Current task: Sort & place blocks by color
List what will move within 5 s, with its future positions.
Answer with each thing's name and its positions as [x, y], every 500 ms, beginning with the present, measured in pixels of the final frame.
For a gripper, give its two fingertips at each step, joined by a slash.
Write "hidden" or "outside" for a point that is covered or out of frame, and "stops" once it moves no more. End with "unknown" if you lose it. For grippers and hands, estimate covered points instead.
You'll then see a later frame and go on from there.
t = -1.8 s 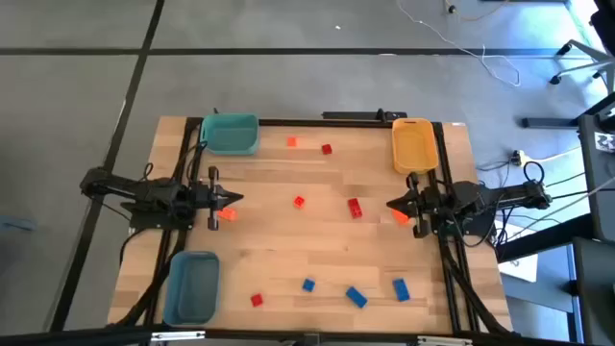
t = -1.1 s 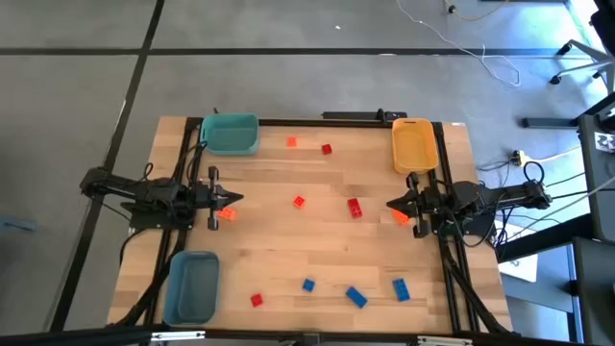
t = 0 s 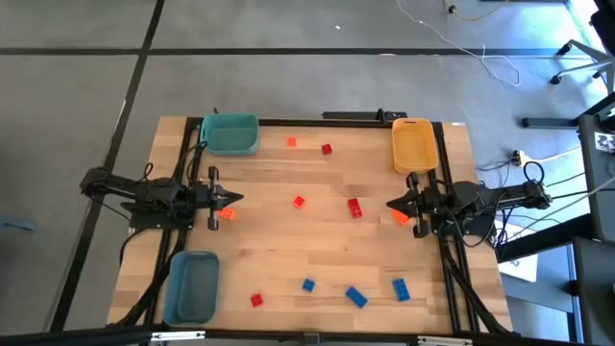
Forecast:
robot's right gripper: [386, 205]/[386, 204] [404, 209]/[403, 208] [411, 202]/[411, 201] [415, 225]/[414, 224] [415, 226]/[414, 225] [413, 223]/[413, 222] [393, 208]/[393, 202] [383, 203]/[389, 195] [391, 208]/[400, 201] [398, 212]/[407, 205] [395, 215]/[403, 208]

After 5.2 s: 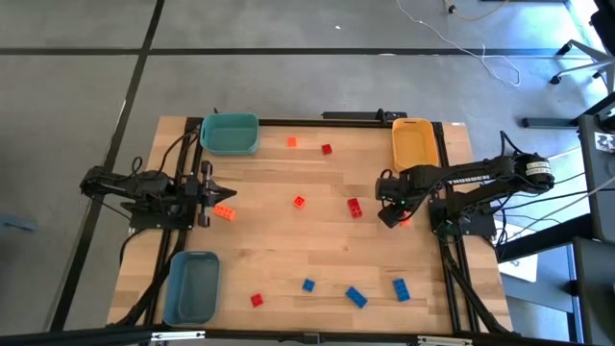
long orange block: [402, 217] [402, 217] [404, 216] hidden hidden hidden hidden [409, 152] [406, 161] [402, 161] [400, 161]
robot's left gripper: [237, 194]/[237, 194] [236, 186]/[236, 186] [241, 183]/[241, 183] [248, 183]/[248, 183] [248, 185]/[248, 185] [250, 186]/[250, 186] [263, 175]/[263, 175] [274, 167]/[274, 167] stops
robot's right gripper: [395, 215]/[403, 207] [395, 214]/[403, 207] [395, 219]/[403, 212] [395, 216]/[401, 211] [391, 204]/[397, 199] [397, 163]/[404, 158] [401, 145]/[409, 143] [402, 153]/[410, 152] [401, 160]/[408, 159] [397, 161]/[407, 160] [395, 145]/[399, 144]

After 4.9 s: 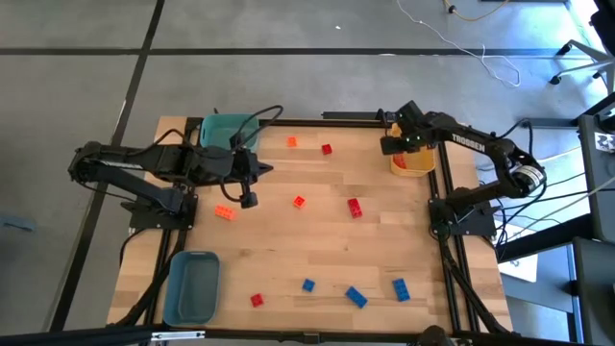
robot's left gripper: [274, 168]/[274, 168] [270, 157]/[272, 161] [256, 164]/[262, 170] [254, 169]/[259, 175] [250, 186]/[253, 193] [249, 190]/[251, 198] [248, 199]/[249, 208] [246, 206]/[247, 215] [240, 201]/[242, 209] stops
robot's right gripper: [395, 149]/[400, 149] [389, 121]/[390, 121] [381, 108]/[382, 108] [378, 108]/[378, 107] [369, 126]/[369, 126] [366, 142]/[366, 142] [346, 165]/[346, 165] [330, 175]/[329, 166] [312, 183]/[313, 174] [298, 195]/[299, 186] [296, 205]/[297, 196]

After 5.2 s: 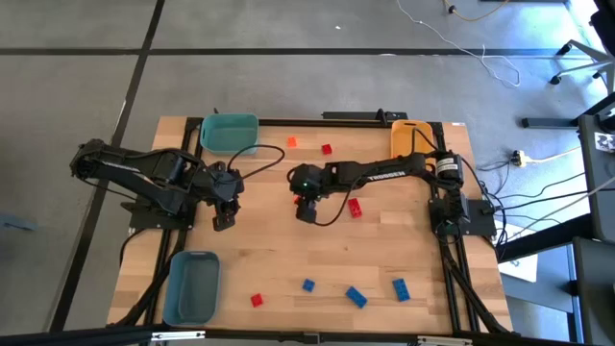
robot's right gripper: [295, 203]/[297, 194] [298, 199]/[301, 190] [298, 200]/[301, 192] [297, 202]/[299, 196] [293, 200]/[294, 199] [297, 201]/[297, 201] [300, 199]/[300, 197] [303, 185]/[305, 182] stops

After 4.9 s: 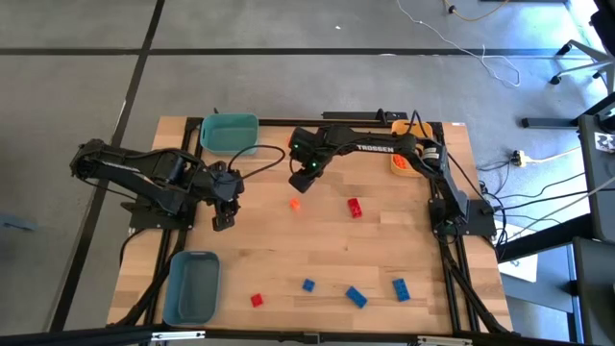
robot's left gripper: [239, 198]/[241, 207] [239, 198]/[241, 207] [239, 198]/[241, 207] [239, 199]/[241, 208] [239, 199]/[241, 208] [238, 198]/[239, 207] [239, 195]/[240, 204] [239, 192]/[240, 201] [241, 177]/[244, 186] [259, 160]/[262, 169] [256, 150]/[260, 159]
robot's right gripper: [302, 184]/[304, 181] [296, 196]/[302, 190] [289, 204]/[294, 197] [291, 203]/[296, 196] [292, 207]/[297, 200] [295, 207]/[297, 203] [308, 187]/[310, 183] [325, 163]/[328, 158] [334, 142]/[337, 138] [349, 119]/[353, 115] [372, 110]/[377, 106]

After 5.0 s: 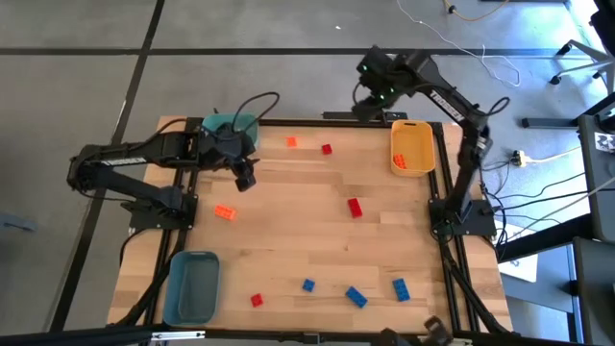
robot's left gripper: [256, 150]/[260, 159] [255, 147]/[259, 156] [255, 147]/[259, 156] [255, 147]/[259, 156] [255, 147]/[259, 156] [255, 147]/[259, 156] [251, 149]/[255, 158] [247, 167]/[249, 175] [224, 192]/[223, 201] [219, 197]/[218, 206] [224, 205]/[223, 214]
robot's right gripper: [372, 110]/[377, 106] [396, 136]/[402, 134] [402, 156]/[407, 155] [402, 156]/[408, 154] [400, 156]/[407, 155] [400, 156]/[408, 154] [399, 153]/[409, 151] [389, 122]/[399, 119] [380, 114]/[389, 109] [360, 143]/[361, 133] [359, 145]/[359, 136]

